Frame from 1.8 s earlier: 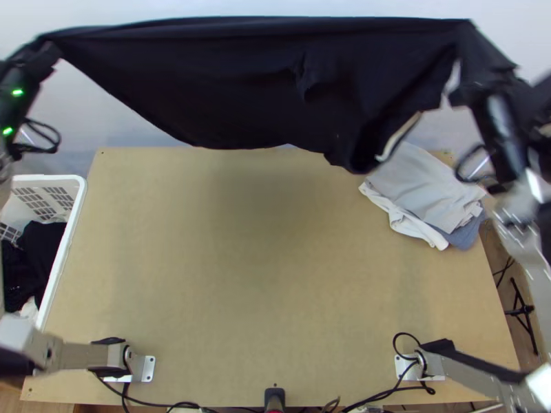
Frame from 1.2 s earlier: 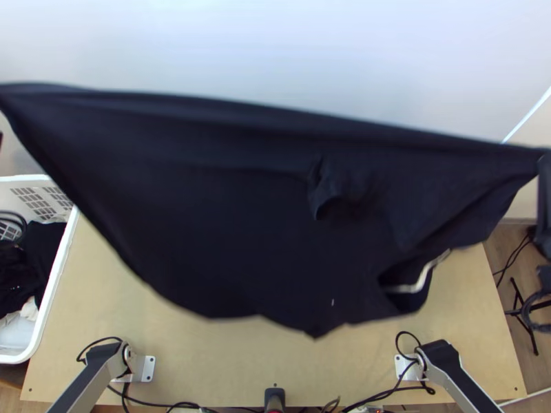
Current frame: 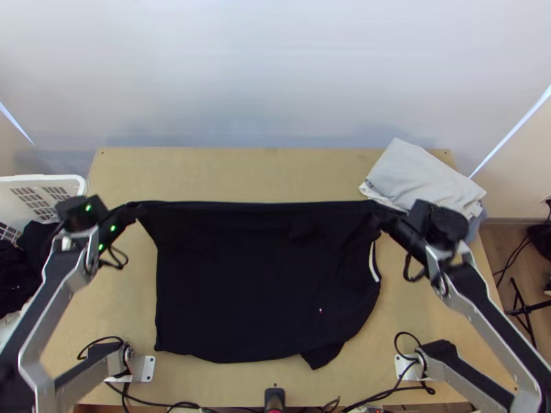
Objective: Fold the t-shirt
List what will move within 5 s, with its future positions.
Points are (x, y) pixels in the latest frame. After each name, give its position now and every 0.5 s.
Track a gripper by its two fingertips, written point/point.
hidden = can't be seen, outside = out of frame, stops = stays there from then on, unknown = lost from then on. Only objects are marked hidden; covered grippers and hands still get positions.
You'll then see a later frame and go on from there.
black t-shirt: (261, 278) (262, 269) (261, 262) (260, 251) (259, 247) (259, 247) (259, 253) (259, 258) stops
robot's left gripper: (133, 205)/(133, 205) (147, 194)/(147, 194) (153, 189)/(153, 189) (154, 182)/(154, 182) (151, 176)/(151, 176) (143, 173)/(143, 173) (143, 186)/(143, 186) (145, 198)/(145, 198) (148, 210)/(148, 210) (155, 223)/(155, 223) (140, 224)/(162, 219)
robot's right gripper: (369, 201)/(370, 201) (359, 185)/(360, 185) (355, 177)/(355, 177) (350, 168)/(350, 168) (351, 165)/(351, 165) (354, 171)/(355, 171) (358, 185)/(358, 185) (359, 196)/(359, 196) (357, 210)/(357, 210) (357, 219)/(358, 219) (354, 226)/(372, 231)

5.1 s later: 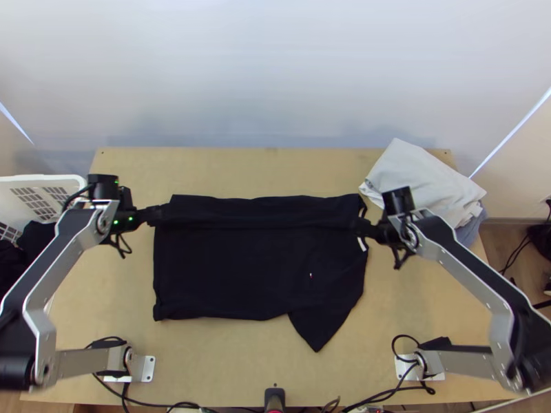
black t-shirt: (260, 261) (260, 261) (260, 261) (260, 261) (260, 261) (260, 261) (260, 261) (260, 261) (260, 259) (261, 256) (261, 245)
robot's left gripper: (136, 222)/(160, 217) (145, 271)/(169, 277) (144, 313)/(158, 318) (149, 314)/(161, 320) (163, 314)/(163, 314) (164, 310)/(164, 310) (163, 310)/(163, 310) (162, 310)/(162, 310) (154, 304)/(154, 304) (148, 299)/(148, 299) (153, 259)/(153, 259)
robot's right gripper: (355, 230)/(378, 237) (365, 249)/(392, 258) (364, 255)/(390, 264) (363, 256)/(390, 265) (365, 275)/(391, 283) (353, 305)/(378, 308) (341, 312)/(363, 313) (338, 310)/(351, 310) (352, 307)/(352, 307) (360, 296)/(360, 296) (353, 266)/(353, 266)

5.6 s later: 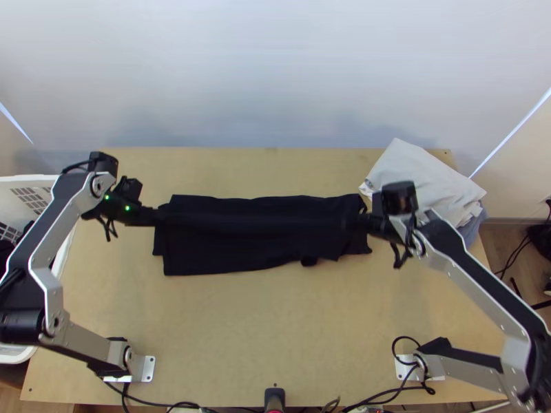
black t-shirt: (261, 232) (260, 226) (260, 225) (260, 225) (260, 225) (260, 225) (260, 225) (260, 225) (257, 225) (240, 225) (184, 229)
robot's left gripper: (157, 226)/(157, 226) (161, 207)/(161, 207) (161, 211)/(170, 211) (142, 187)/(165, 184) (146, 217)/(164, 214) (150, 230)/(167, 228) (160, 234)/(177, 233) (184, 231)/(201, 232) (183, 232)/(195, 227) (171, 222)/(171, 222) (96, 229)/(96, 229)
robot's right gripper: (353, 219)/(353, 219) (353, 192)/(353, 192) (345, 187)/(356, 188) (353, 163)/(382, 166) (352, 168)/(377, 178) (354, 170)/(377, 181) (356, 169)/(379, 181) (357, 168)/(380, 181) (357, 169)/(380, 182) (359, 170)/(381, 183) (359, 173)/(382, 186)

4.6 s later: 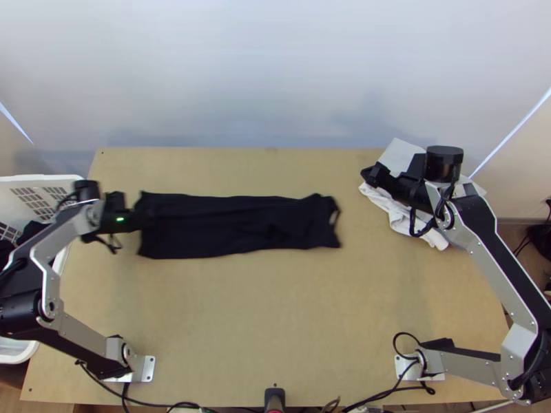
black t-shirt: (237, 225) (170, 231) (189, 227) (207, 224) (223, 221) (230, 220) (230, 220) (230, 220) (230, 220) (267, 190) (313, 152)
robot's left gripper: (158, 221)/(158, 221) (87, 230)/(87, 230) (130, 210)/(130, 210) (200, 205)/(201, 205) (244, 212)/(245, 212) (284, 174)/(308, 181) (229, 159)/(254, 165) (187, 162)/(213, 166) (175, 165)/(202, 167) (164, 168)/(191, 168) (161, 169)/(187, 169)
robot's right gripper: (359, 170)/(382, 184) (359, 173)/(382, 186) (360, 177)/(383, 189) (364, 179)/(386, 192) (363, 182)/(385, 196) (356, 191)/(377, 205) (314, 203)/(331, 218) (279, 216)/(296, 224) (255, 218)/(273, 222) (241, 218)/(245, 219) (280, 155)/(281, 156)

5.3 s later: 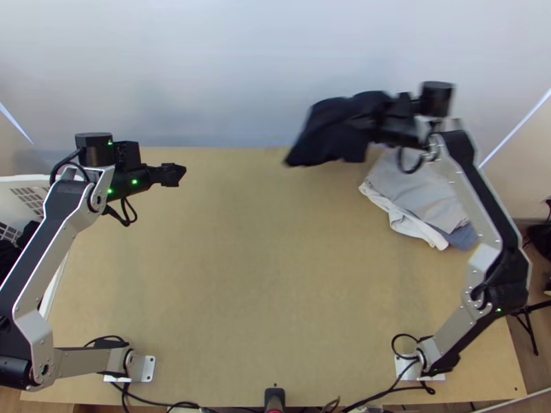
black t-shirt: (340, 129) (398, 137) (412, 151) (419, 168) (423, 175) (424, 176) stops
robot's left gripper: (160, 171)/(186, 170) (160, 168)/(186, 168) (158, 167)/(184, 167) (158, 167)/(184, 166) (159, 167)/(185, 167) (156, 168)/(181, 166) (129, 170)/(156, 166) (92, 171)/(120, 162) (27, 185)/(67, 173) (17, 226)/(62, 213) (68, 243)/(104, 235)
robot's right gripper: (343, 119)/(344, 121) (398, 125)/(400, 126) (418, 139)/(419, 141) (436, 175)/(438, 176) (460, 180)/(478, 197) (459, 144)/(497, 149) (448, 177)/(480, 184) (502, 138)/(541, 151) (520, 151)/outside (464, 209)/(502, 208) (410, 239)/(444, 235)

